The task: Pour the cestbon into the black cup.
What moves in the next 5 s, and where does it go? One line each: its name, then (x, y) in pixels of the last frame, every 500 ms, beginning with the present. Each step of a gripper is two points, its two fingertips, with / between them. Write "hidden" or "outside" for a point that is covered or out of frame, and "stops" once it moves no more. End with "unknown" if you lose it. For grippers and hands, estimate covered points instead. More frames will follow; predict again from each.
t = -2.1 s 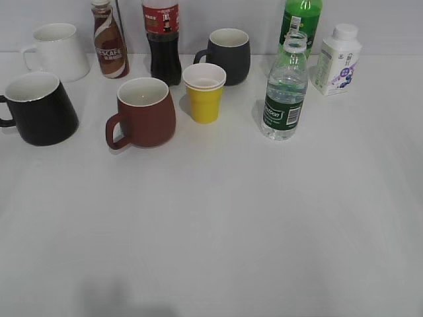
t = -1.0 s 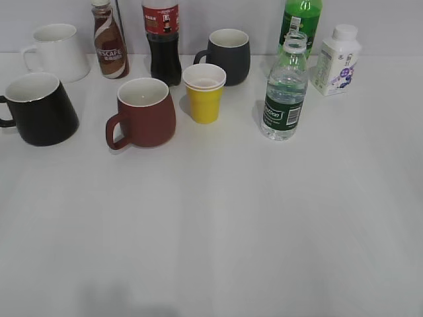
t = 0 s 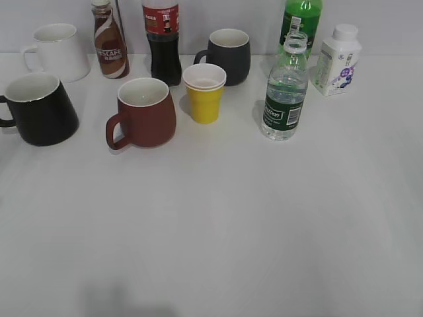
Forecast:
black mug: (38, 108) (38, 108) (38, 108) (38, 108) (38, 108) (38, 108) (38, 108) (37, 107) (37, 106) (28, 85) (13, 47)
robot's left gripper: outside outside outside outside outside outside/(1, 111) outside/(5, 114) outside/(6, 104) (7, 101)/(9, 101) outside outside
robot's right gripper: outside outside outside outside outside outside outside outside outside outside (372, 28)/(410, 21)

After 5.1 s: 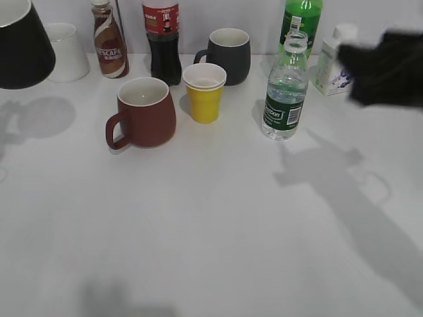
black mug: (11, 41) (31, 53) (52, 66) (104, 98) (164, 136) (176, 147) (187, 166) (186, 168) (185, 168) (186, 166) (183, 151)
clear Cestbon water bottle: (285, 89) (285, 89) (285, 89) (275, 76) (260, 59) (256, 57) (255, 50) (253, 45) (253, 37) (254, 35) (257, 41)
robot's left gripper: outside outside outside (77, 71)/(80, 72) (142, 102)/(145, 103) (146, 107)/(149, 109) (160, 123)/(162, 124) (158, 125)/(161, 127) (158, 125)/(161, 127) (158, 126)/(160, 128) (157, 119)/(159, 120)
robot's right gripper: (339, 58)/(377, 50) (289, 116)/(329, 109) (263, 101)/(298, 96) (250, 107)/(272, 95) (243, 80)/(256, 48) (244, 71)/(249, 35) (244, 58)/(246, 22) (245, 54)/(244, 18) (242, 41)/(242, 4) (242, 38)/(241, 1) (222, 65)/(231, 27)

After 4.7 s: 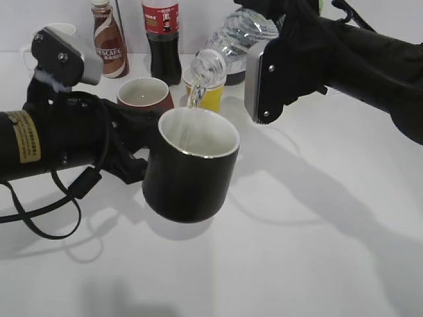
black mug: (187, 164) (181, 143) (95, 74) (48, 57) (53, 97) (61, 112) (63, 113) stops
clear Cestbon water bottle: (254, 36) (258, 43) (275, 41) (297, 42) (313, 45) (313, 46) (313, 46) (312, 48) (307, 55) (301, 81) (297, 96)
robot's left gripper: (159, 121)/(161, 123) (150, 107)/(153, 108) (50, 27)/(53, 28) (12, 46)/(15, 46) (19, 99)/(22, 99) (26, 103)/(31, 103) (27, 104)/(37, 104) (15, 111)/(29, 110) (2, 121)/(18, 120) outside/(5, 97) outside/(6, 90)
robot's right gripper: (239, 41)/(241, 3) (224, 52)/(246, 22) (254, 53)/(282, 40) (279, 50)/(308, 42) (288, 57)/(317, 49) (288, 57)/(317, 50) (288, 57)/(317, 50) (286, 62)/(314, 55) (282, 64)/(310, 59) (281, 105)/(306, 102) (270, 107)/(299, 99)

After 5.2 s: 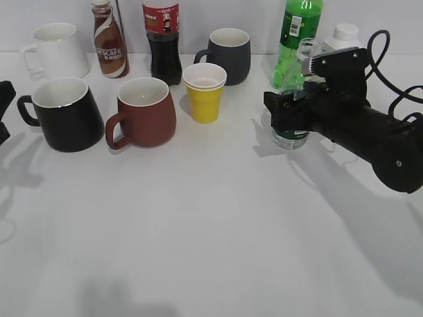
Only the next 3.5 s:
robot's left gripper: outside/(7, 88) outside outside stops
robot's right gripper: (269, 98)/(303, 89) (304, 18)/(350, 4) (415, 8)/outside outside stops

